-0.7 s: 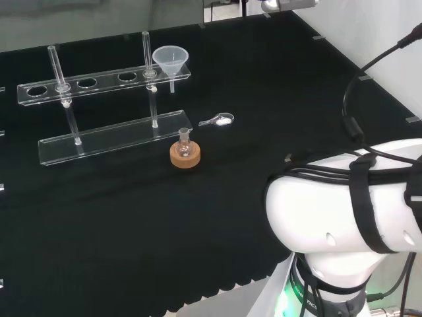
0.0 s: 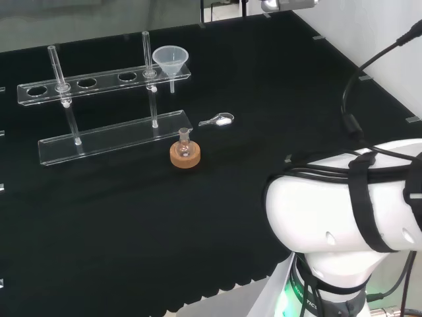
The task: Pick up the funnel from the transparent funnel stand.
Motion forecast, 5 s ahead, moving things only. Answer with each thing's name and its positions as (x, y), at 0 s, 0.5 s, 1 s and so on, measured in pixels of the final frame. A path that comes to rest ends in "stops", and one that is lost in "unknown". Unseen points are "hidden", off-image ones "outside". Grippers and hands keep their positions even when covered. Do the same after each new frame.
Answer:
robot's hand: outside outside outside outside (174, 9) (159, 25) (158, 43) (160, 55) (161, 60) (164, 63) (168, 61)

